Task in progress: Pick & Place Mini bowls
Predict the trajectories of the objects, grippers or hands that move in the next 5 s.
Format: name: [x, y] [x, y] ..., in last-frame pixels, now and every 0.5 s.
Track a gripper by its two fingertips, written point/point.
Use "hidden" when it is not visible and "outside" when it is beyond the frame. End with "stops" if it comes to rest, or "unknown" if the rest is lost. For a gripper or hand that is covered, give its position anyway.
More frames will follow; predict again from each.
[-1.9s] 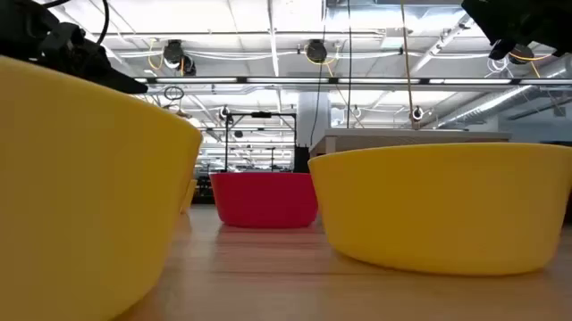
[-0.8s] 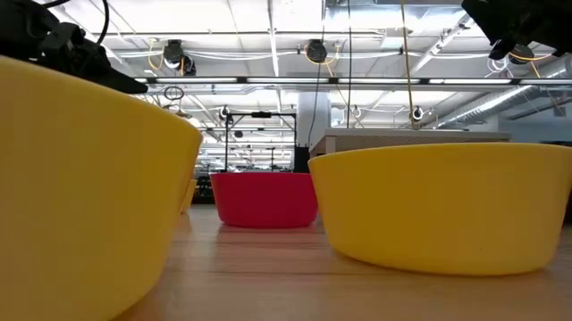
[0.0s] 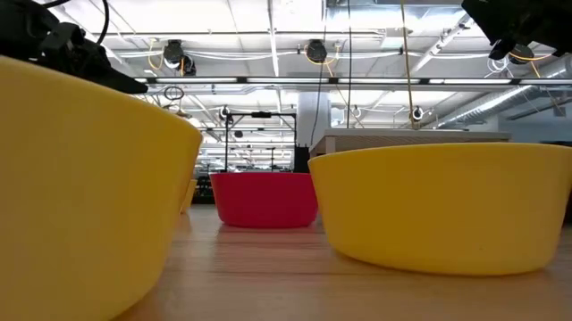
robot's right gripper: outside/[465, 6] outside/[465, 6] outside/[465, 6] outside/[465, 6] outside/[463, 8] [462, 22]/[452, 42] [457, 68]/[449, 83] [456, 88]/[448, 102] [472, 94]/[462, 108] outside/[557, 160] outside/[550, 145]

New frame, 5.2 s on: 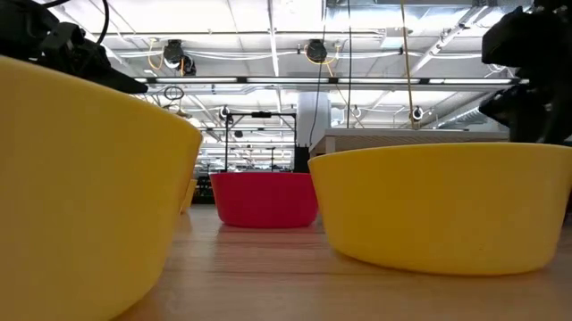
black mini bowl: [565, 198] [565, 198] hidden hidden [444, 61] [434, 72] [433, 102] [428, 118] [410, 124] [392, 126] [389, 125]
robot's right gripper: [536, 132]/[510, 141] [548, 183]/[527, 182] [542, 187]/[540, 187] [545, 153]/[544, 153] [479, 35]/[478, 35] [424, 55]/[424, 55] [429, 110]/[429, 110] [426, 117]/[427, 117] [402, 126]/[402, 126] [387, 124]/[387, 124] [382, 121]/[383, 120]

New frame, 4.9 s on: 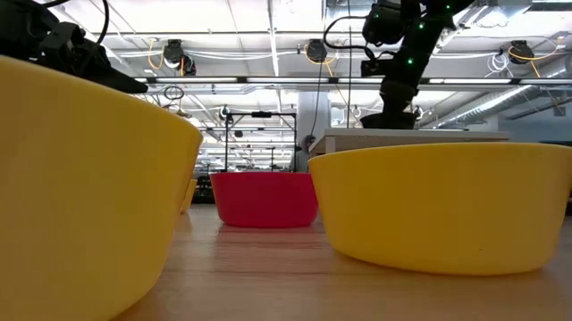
black mini bowl: hidden hidden hidden hidden hidden hidden hidden hidden [360, 31] [370, 80] [382, 102]
robot's right gripper: [383, 123]/[384, 122] [387, 87]/[389, 86] [522, 36]/[502, 61] outside outside outside outside outside [375, 20]/[375, 20] [383, 73]/[383, 73] [401, 84]/[401, 84]

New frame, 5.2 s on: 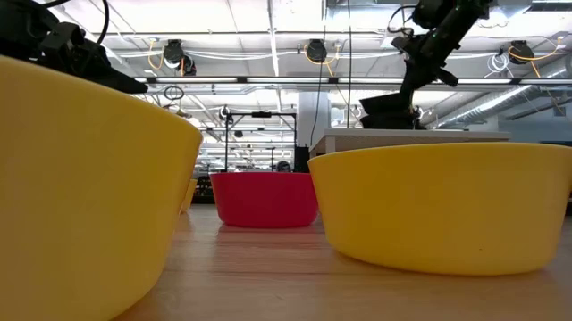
robot's right gripper: [402, 91]/[402, 91] [404, 99]/[404, 99] [401, 98]/[401, 99] [400, 98]/[401, 98] [393, 86]/[398, 89] [414, 30]/[413, 37] outside [482, 53]/[465, 70] [533, 154]/[498, 157] [522, 170]/[487, 166] [430, 167]/[410, 158]

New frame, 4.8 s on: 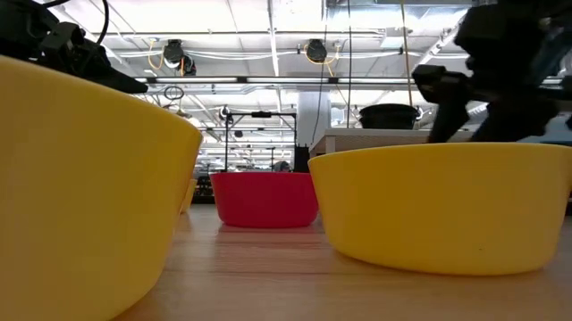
red mini bowl: hidden hidden [415, 157] [424, 111] [450, 93] [460, 110] [461, 117] [463, 118] stops
robot's left gripper: [154, 112]/[148, 89] [154, 112]/[148, 89] [154, 112]/[148, 89] [154, 112]/[148, 89] [154, 112]/[148, 89] [154, 112]/[148, 89] [154, 112]/[148, 89] [154, 112]/[148, 89] [159, 82]/[154, 57] [158, 63]/[148, 36] [162, 83]/[157, 58]
robot's right gripper: [451, 150]/[427, 142] [423, 189]/[407, 180] [421, 186]/[420, 186] [431, 82]/[431, 82] [460, 84]/[460, 84] [455, 113]/[455, 113] [456, 115]/[456, 114] [433, 78]/[433, 79] [402, 29]/[402, 34] [395, 26]/[395, 31] [388, 31]/[388, 36]

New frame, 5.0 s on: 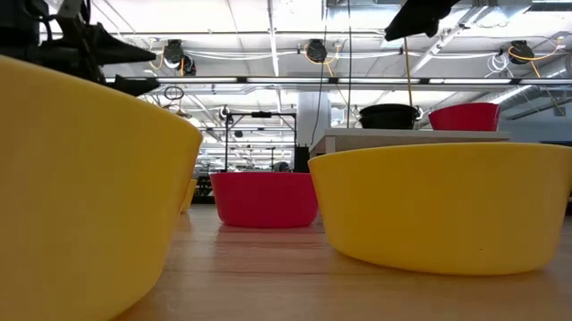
yellow mini bowl: [161, 196] [161, 196] [161, 196] [161, 196] [164, 194] [168, 192] [185, 176] [243, 102] [253, 91] [262, 81] [271, 83]
robot's left gripper: [162, 83]/[157, 58] [179, 90]/[174, 67] [206, 98]/[201, 84] [219, 114]/[221, 97] [177, 167]/[180, 161] [163, 204]/[167, 203] [191, 176]/[191, 176] [257, 92]/[257, 91] [262, 75]/[262, 74] [263, 57]/[263, 57] [262, 63]/[260, 61]
robot's right gripper: [388, 31]/[388, 36] [386, 34]/[387, 39] [386, 35]/[387, 40] [391, 58]/[391, 62] [390, 57]/[391, 61] [390, 57]/[390, 61] [381, 44]/[378, 50] [343, 46]/[333, 54] [310, 54]/[296, 57] [311, 56]/[288, 60] [313, 68]/[304, 71]

